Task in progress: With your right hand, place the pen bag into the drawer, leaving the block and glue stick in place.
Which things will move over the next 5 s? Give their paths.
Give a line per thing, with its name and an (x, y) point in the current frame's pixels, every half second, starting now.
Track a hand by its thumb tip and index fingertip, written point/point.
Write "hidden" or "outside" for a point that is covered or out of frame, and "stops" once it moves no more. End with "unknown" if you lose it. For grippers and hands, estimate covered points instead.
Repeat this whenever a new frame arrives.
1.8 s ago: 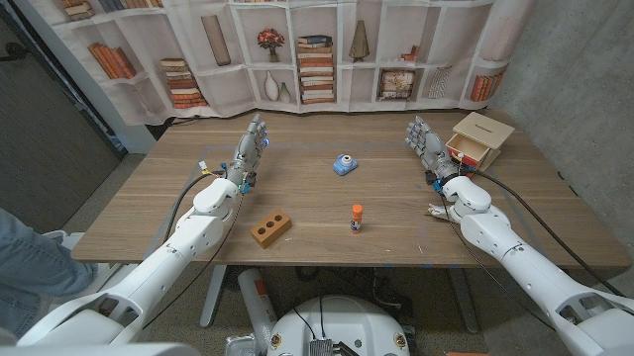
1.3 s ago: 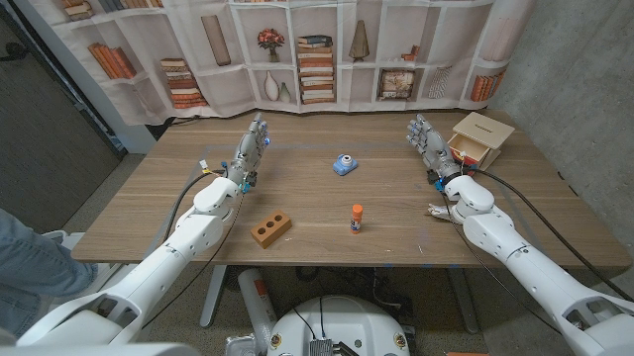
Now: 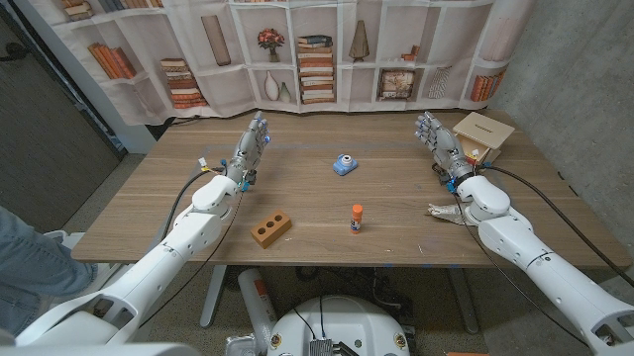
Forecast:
left robot hand: (263, 123)/(260, 112) (265, 122)/(262, 111) (266, 122)/(263, 112) (267, 122)/(266, 111) (269, 121)/(268, 111) stops
right robot hand: (423, 124)/(427, 113) (429, 123)/(433, 112) (436, 123)/(440, 112) (441, 124)/(445, 113) (445, 125)/(449, 115) (449, 127)/(453, 116) (453, 129)/(457, 118) (456, 131)/(461, 120) (459, 133)/(463, 122) (461, 134)/(466, 124) (464, 136)/(469, 126)

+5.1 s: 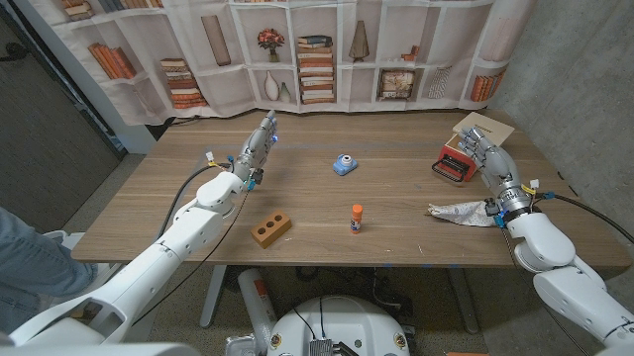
left robot hand: (272, 121)/(272, 111) (272, 121)/(272, 111) (273, 121)/(272, 111) (276, 121)/(276, 111) (278, 121)/(278, 111) (279, 121)/(280, 111) (279, 121)/(280, 111) (280, 121)/(281, 111) stops
right robot hand: (465, 136)/(470, 127) (468, 140)/(472, 131) (471, 144)/(474, 134) (474, 148)/(477, 139) (476, 151)/(478, 142) (478, 154)/(478, 145) (479, 156)/(480, 147) (481, 158)/(482, 149) (481, 160)/(483, 151) (481, 161)/(483, 153) (479, 165)/(484, 156)

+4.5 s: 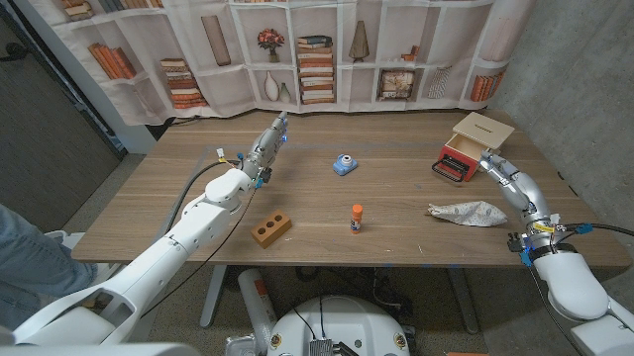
right robot hand: (481, 161)/(483, 153) (479, 165)/(484, 156) (477, 169)/(483, 159) (474, 173)/(482, 160) (471, 177)/(482, 162) (469, 180)/(481, 162) (470, 184)/(482, 164) (472, 189)/(482, 166) (474, 194)/(481, 168) (474, 198)/(480, 169) (473, 201)/(480, 170)

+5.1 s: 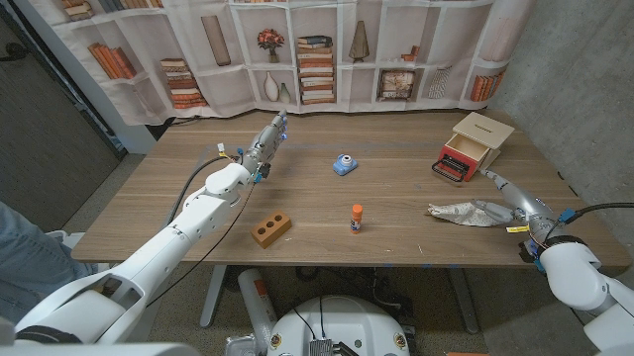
right robot hand: (473, 202)/(480, 170) (475, 206)/(482, 173) (477, 209)/(482, 176) (479, 211)/(481, 180) (481, 214)/(481, 184) (482, 216)/(480, 188) (483, 217)/(482, 194) (483, 218)/(484, 200) (483, 218)/(486, 203) (481, 216)/(487, 203) (481, 212)/(488, 199)

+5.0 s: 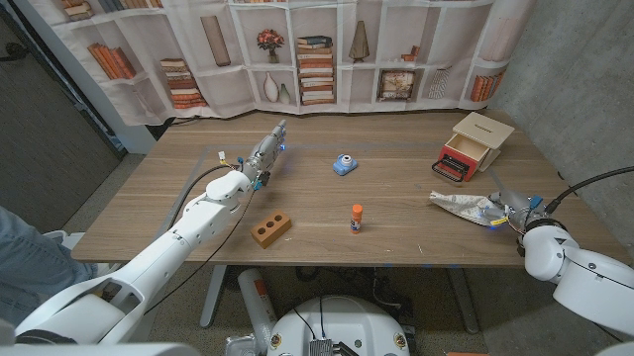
white patterned pen bag: (469, 208) (470, 201) (472, 192) (471, 184) (472, 175) (470, 164) (467, 155) (465, 146) (464, 141) (463, 135) (466, 131)
right robot hand: (481, 212)/(488, 199) (483, 205)/(490, 193) (484, 196)/(491, 183) (484, 188)/(491, 175) (486, 179)/(492, 166) (484, 168)/(491, 155) (481, 160)/(488, 147) (479, 152)/(486, 139) (479, 147)/(486, 134) (479, 142)/(486, 129) (481, 139)/(489, 126)

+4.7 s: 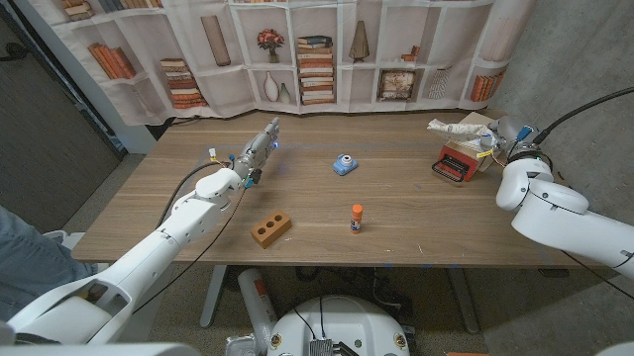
white patterned pen bag: (464, 133) (468, 130) (471, 131) (475, 132) (478, 133) (479, 138) (478, 142) (477, 145) (475, 147) stops
right robot hand: (479, 140)/(486, 128) (482, 137)/(490, 125) (486, 138)/(493, 126) (489, 139)/(496, 127) (492, 140)/(498, 129) (494, 144)/(500, 133) (493, 147)/(499, 135) (492, 149)/(498, 137) stops

